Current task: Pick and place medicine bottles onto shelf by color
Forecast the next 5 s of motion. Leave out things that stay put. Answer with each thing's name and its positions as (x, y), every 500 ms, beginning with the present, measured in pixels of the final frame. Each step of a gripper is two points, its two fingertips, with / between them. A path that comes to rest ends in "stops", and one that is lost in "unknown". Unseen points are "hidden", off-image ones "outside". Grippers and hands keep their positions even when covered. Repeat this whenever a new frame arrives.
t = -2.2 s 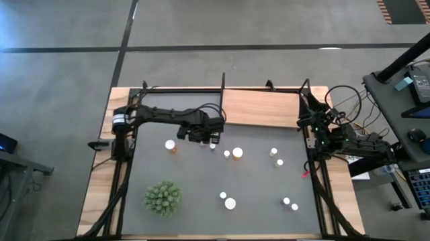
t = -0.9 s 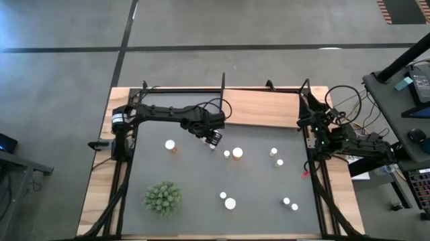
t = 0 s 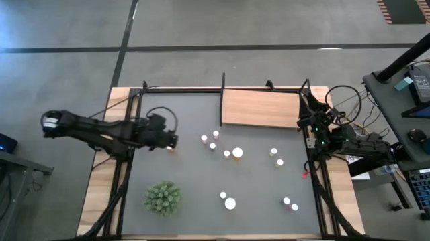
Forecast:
robot's right gripper: (297, 99)/(305, 93) (297, 99)/(305, 93) (297, 99)/(305, 93) (297, 99)/(305, 93) (297, 99)/(306, 93) (284, 105)/(294, 98) (266, 103)/(279, 95) (252, 110)/(264, 105) (240, 114)/(253, 111) (241, 120)/(255, 118) (235, 133)/(250, 132)

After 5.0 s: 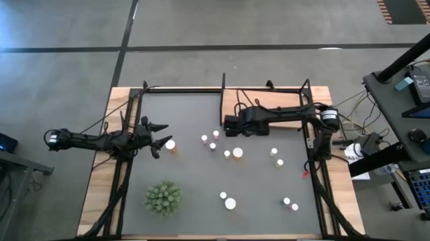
large orange medicine bottle with white cap: (237, 154) (237, 154) (237, 154) (237, 154) (237, 154) (238, 148) (240, 133) (242, 118) hidden hidden hidden
robot's right gripper: (235, 133)/(250, 132) (232, 141)/(246, 143) (230, 146)/(245, 149) (228, 148)/(242, 153) (228, 151)/(240, 155) (230, 151)/(238, 154) (232, 144)/(241, 147) (238, 117)/(247, 117) (240, 109)/(246, 103) (236, 101)/(241, 95) (236, 96)/(240, 90)

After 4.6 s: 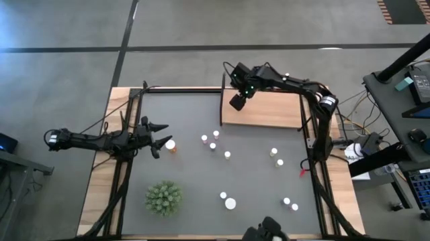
robot's right gripper: (237, 99)/(241, 94) (236, 96)/(240, 90) (236, 96)/(240, 90) (237, 96)/(241, 91) (236, 96)/(240, 91) (235, 95)/(239, 90) (236, 97)/(241, 91) (236, 97)/(242, 91) (245, 104)/(255, 99) (255, 122)/(266, 119) (263, 143)/(276, 143)

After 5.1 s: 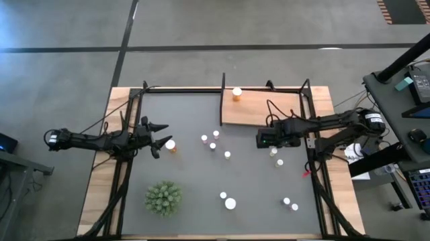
small yellow medicine bottle with white cap: (273, 153) (273, 153) (273, 153) (273, 153) (273, 153) (273, 153) (272, 151) (268, 141) (265, 131) (256, 111) (253, 98)
robot's right gripper: (264, 145)/(277, 144) (264, 150)/(276, 151) (266, 151)/(275, 152) (266, 151)/(275, 153) (266, 151)/(275, 153) (267, 151)/(274, 153) (268, 151)/(273, 152) (266, 150)/(271, 151) (261, 128)/(265, 129) (253, 110)/(257, 109) (248, 97)/(252, 95)

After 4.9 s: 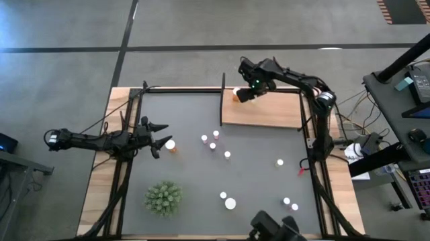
robot's right gripper: (250, 98)/(253, 96) (246, 93)/(249, 91) (246, 94)/(250, 93) (246, 94)/(250, 93) (246, 93)/(252, 91) (249, 97)/(258, 93) (260, 114)/(275, 112) (268, 142)/(286, 144) (271, 174)/(290, 175) (277, 199)/(294, 194) (277, 207)/(294, 201)

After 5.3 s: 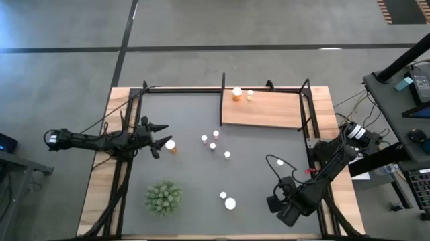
small dark medicine bottle with white cap: hidden hidden hidden hidden hidden hidden hidden hidden (260, 108) (260, 104) (261, 99)
robot's right gripper: (278, 208)/(293, 203) (278, 207)/(293, 204) (278, 206)/(293, 203) (281, 204)/(289, 202) (282, 205)/(287, 204) (282, 204)/(286, 204) (276, 179)/(281, 179) (266, 132)/(270, 132) (261, 108)/(265, 107) (257, 99)/(261, 99) (257, 95)/(261, 94)

